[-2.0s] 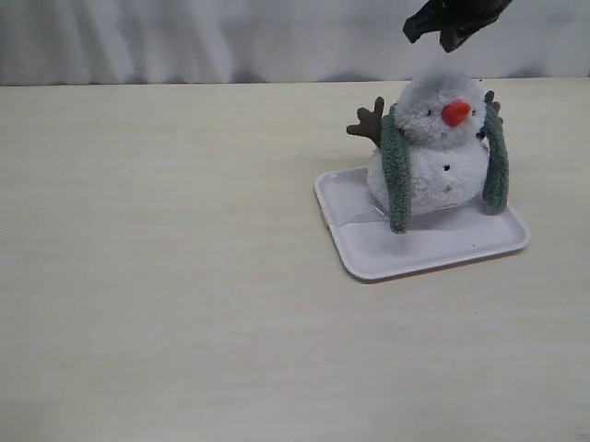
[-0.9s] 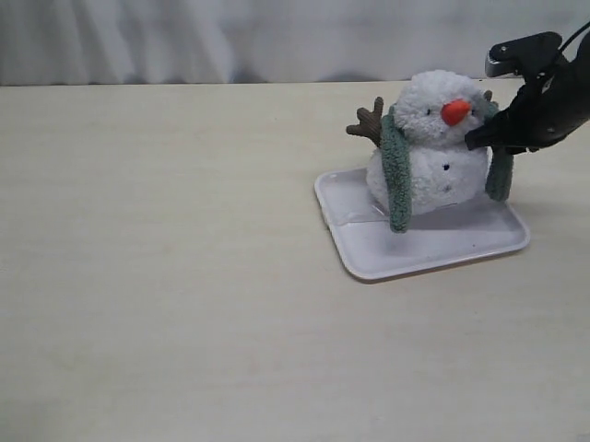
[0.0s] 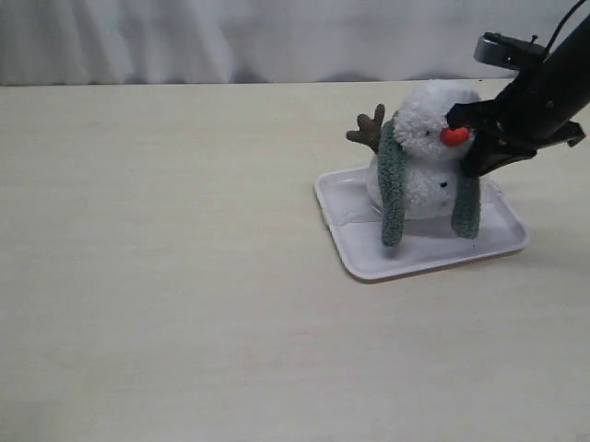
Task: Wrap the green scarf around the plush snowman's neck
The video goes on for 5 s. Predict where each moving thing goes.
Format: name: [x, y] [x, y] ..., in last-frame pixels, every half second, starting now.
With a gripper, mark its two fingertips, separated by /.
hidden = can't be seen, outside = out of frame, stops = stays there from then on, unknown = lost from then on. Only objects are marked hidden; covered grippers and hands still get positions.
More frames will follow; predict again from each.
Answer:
green scarf: [427, 179] [414, 180] [422, 171] [414, 176] [410, 179] [410, 179] [418, 178] [427, 170] stops
white plush snowman: [430, 152] [419, 150] [424, 146] [421, 149] [417, 150] [418, 150] [420, 149] [425, 145] stops
robot's right gripper: [465, 172]/[469, 173] [425, 174]/[448, 179] [430, 213]/[455, 218] [403, 216]/[406, 217] [384, 221]/[404, 228] [381, 219]/[413, 230] [416, 272]/[453, 285] [440, 228]/[470, 235] [402, 184]/[405, 183] [367, 251]/[403, 233] [385, 217]/[405, 207]

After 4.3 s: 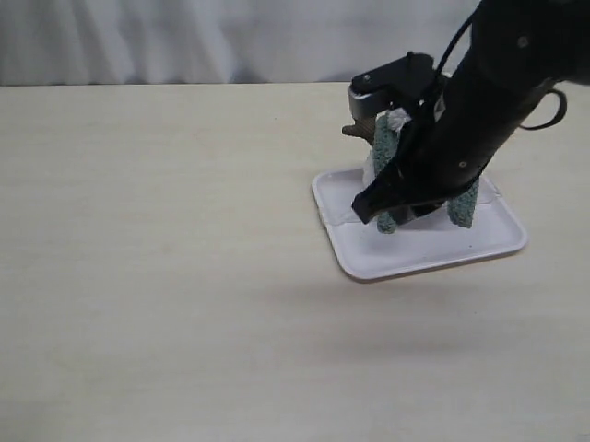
robot's right gripper: [395, 218]/[411, 209] [375, 228]/[412, 211] [406, 136]/[410, 134] outside outside outside outside outside outside outside outside

